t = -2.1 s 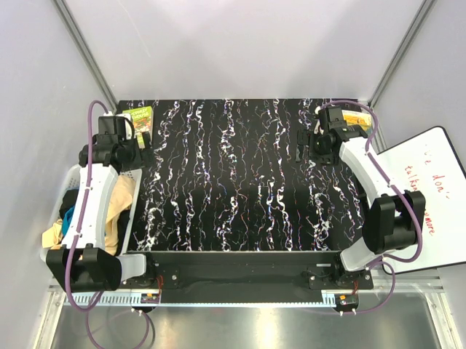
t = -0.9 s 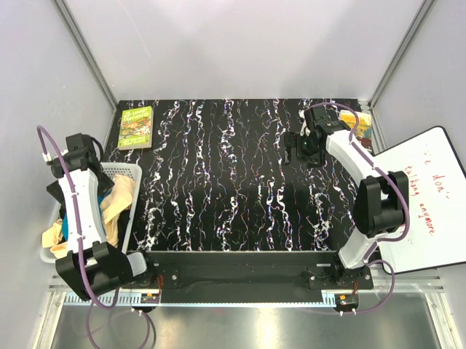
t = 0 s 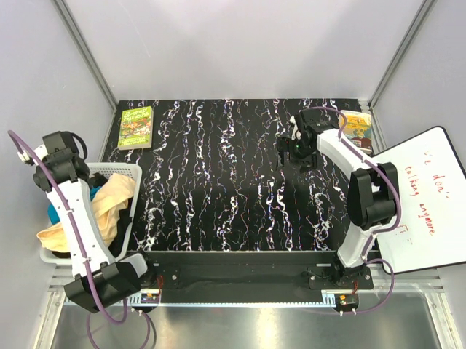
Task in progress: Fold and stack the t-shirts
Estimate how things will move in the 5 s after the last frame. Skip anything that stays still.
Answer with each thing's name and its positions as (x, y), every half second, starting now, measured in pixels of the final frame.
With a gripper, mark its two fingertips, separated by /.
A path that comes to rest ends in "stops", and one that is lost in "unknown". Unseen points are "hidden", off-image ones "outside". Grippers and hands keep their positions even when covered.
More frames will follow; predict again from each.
teal t-shirt: (75, 204) (83, 207) (84, 210) (85, 193) (86, 160) (154, 135) (239, 130) (257, 180) (237, 191) stops
robot's left gripper: (76, 199)/(77, 198) (72, 204)/(87, 190) (90, 203)/(91, 203) (65, 169)/(65, 169) (50, 113)/(50, 113) (119, 42)/(120, 42) (250, 89)/(250, 89) (214, 166)/(214, 166) (178, 183)/(203, 178) (206, 188)/(229, 190) (226, 195)/(226, 195)
robot's right gripper: (278, 171)/(299, 172) (276, 172)/(297, 173) (276, 174)/(297, 175) (275, 175)/(297, 176) (275, 177)/(297, 177) (276, 163)/(298, 162) (298, 146)/(320, 151) (311, 141)/(332, 148) (304, 146)/(325, 153) (273, 149)/(294, 152) (279, 155)/(300, 157)

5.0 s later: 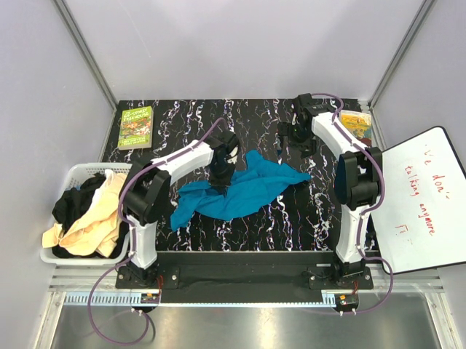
teal t-shirt: (237, 191) (238, 203) (237, 213) (236, 213) (236, 213) (234, 210) (225, 201) (220, 198) (213, 190) (211, 190) (215, 185)
robot's left gripper: (226, 195)/(226, 195) (235, 219)/(235, 219) (218, 223)/(240, 238) (207, 189)/(230, 199) (219, 183)/(234, 190) (221, 182)/(221, 182) (194, 153)/(194, 153) (172, 161)/(173, 161) (152, 146)/(152, 146) (155, 147)/(155, 147) (157, 146)/(157, 146)
robot's right gripper: (279, 155)/(300, 157) (281, 156)/(302, 158) (281, 159)/(302, 161) (279, 163)/(301, 165) (279, 164)/(301, 167) (280, 165)/(301, 168) (275, 170)/(294, 174) (263, 166)/(281, 169) (266, 168)/(284, 172) (254, 168)/(254, 168) (265, 166)/(265, 166)

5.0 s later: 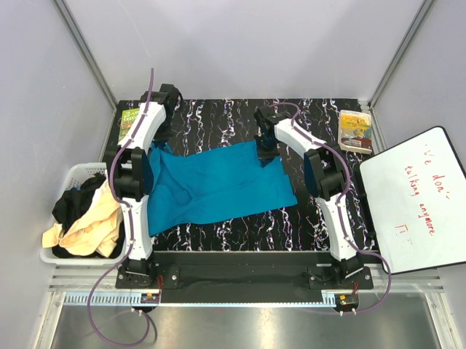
teal t-shirt: (215, 185) (225, 181) (242, 182) (242, 182) (242, 182) (243, 182) (244, 181) (244, 181) (244, 181) (242, 181) (239, 175)
robot's left gripper: (156, 146)/(156, 146) (174, 143)/(174, 143) (177, 191)/(190, 191) (175, 162)/(199, 160) (191, 163)/(201, 163) (192, 156)/(192, 156) (189, 160)/(189, 160) (189, 160)/(189, 160) (189, 160)/(189, 160) (188, 159)/(189, 159) (184, 137)/(184, 137)
robot's right gripper: (264, 166)/(264, 166) (288, 162)/(288, 162) (289, 165)/(297, 165) (287, 166)/(297, 166) (285, 167)/(296, 167) (293, 149)/(312, 157) (286, 137)/(300, 148) (286, 133)/(300, 144) (288, 133)/(302, 142) (272, 147)/(272, 147) (296, 129)/(296, 129)

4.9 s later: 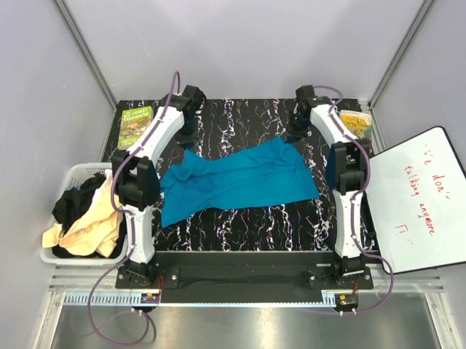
teal t-shirt: (241, 180) (234, 156) (226, 133) (239, 149) (239, 175) (242, 158) (241, 167) (240, 173) (240, 175) (245, 172) (238, 171)
robot's left gripper: (186, 148)/(187, 148) (174, 110)/(174, 110) (142, 95)/(142, 94) (124, 96)/(124, 95) (173, 85)/(174, 85) (177, 104)/(178, 104) (187, 126)/(187, 126) (183, 136)/(184, 136) (183, 157)/(184, 157) (185, 127)/(185, 127) (178, 116)/(179, 116)
robot's right gripper: (288, 143)/(288, 143) (308, 104)/(308, 104) (335, 87)/(335, 87) (362, 104)/(362, 104) (323, 113)/(323, 113) (312, 106)/(312, 106) (312, 117)/(312, 117) (313, 130)/(313, 130) (310, 154)/(310, 154) (325, 118)/(325, 118) (315, 133)/(315, 133)

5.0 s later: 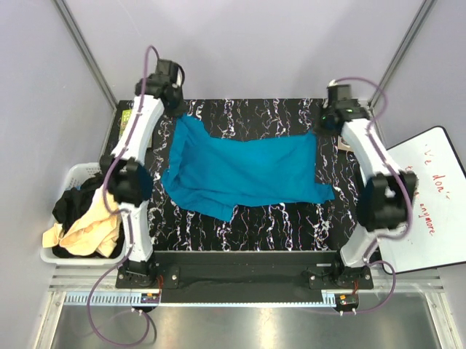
teal t-shirt: (238, 171) (244, 172) (245, 172) (245, 172) (243, 173) (242, 173) (242, 173) (242, 173) (241, 167) (242, 150) (241, 136)
robot's left gripper: (178, 116)/(179, 116) (164, 140)/(185, 134) (182, 147)/(202, 145) (185, 146)/(185, 146) (158, 145)/(167, 143) (164, 136)/(185, 131) (182, 141)/(196, 139) (186, 138)/(186, 138) (170, 112)/(170, 112) (157, 87)/(157, 86) (135, 86)/(135, 86)
robot's right gripper: (315, 133)/(315, 133) (306, 125)/(306, 125) (306, 128)/(306, 128) (306, 128)/(306, 128) (308, 135)/(308, 135) (308, 136)/(308, 136) (307, 139)/(307, 139) (306, 139)/(306, 139) (308, 123)/(308, 123) (317, 89)/(317, 89) (351, 84)/(351, 84)

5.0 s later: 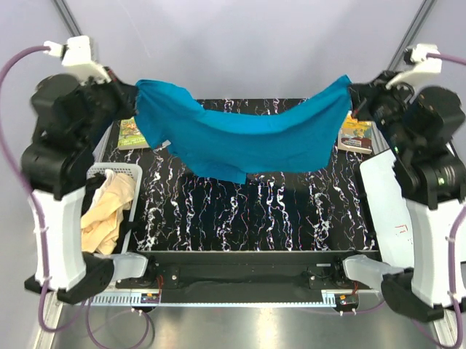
teal t-shirt: (242, 135) (227, 147) (231, 174) (239, 162) (239, 169) (241, 172) (242, 175) stops
robot's left gripper: (135, 86)/(135, 86) (116, 47)/(116, 47) (163, 94)/(163, 94) (172, 113)/(172, 113) (171, 131)/(171, 131) (173, 169)/(173, 168) (174, 170)/(174, 170) (171, 183)/(171, 183) (160, 186)/(185, 184) (187, 170)/(187, 170) (194, 169)/(194, 169)
robot's right gripper: (351, 84)/(351, 84) (357, 76)/(357, 76) (312, 106)/(312, 106) (308, 112)/(308, 112) (311, 124)/(311, 124) (307, 151)/(307, 151) (304, 155)/(307, 156) (309, 152)/(309, 152) (304, 142)/(323, 147) (303, 131)/(322, 137) (303, 133)/(322, 139)

